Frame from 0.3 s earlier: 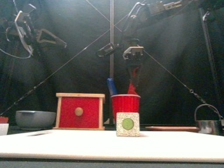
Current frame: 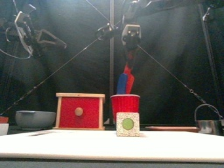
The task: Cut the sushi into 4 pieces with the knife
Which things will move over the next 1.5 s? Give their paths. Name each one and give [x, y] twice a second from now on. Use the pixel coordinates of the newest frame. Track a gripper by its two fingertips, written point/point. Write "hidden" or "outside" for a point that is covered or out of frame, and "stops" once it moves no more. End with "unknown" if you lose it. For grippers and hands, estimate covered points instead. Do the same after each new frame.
red plastic knife: [128, 77] [128, 59] [122, 51] [120, 48]
left gripper: [66, 45]/[65, 47] [67, 34]/[68, 47] [76, 31]/[77, 47] [89, 38]/[88, 53]
right gripper: [128, 68]/[131, 69] [135, 48]/[137, 52] [135, 42]/[136, 46] [134, 42]/[135, 46]

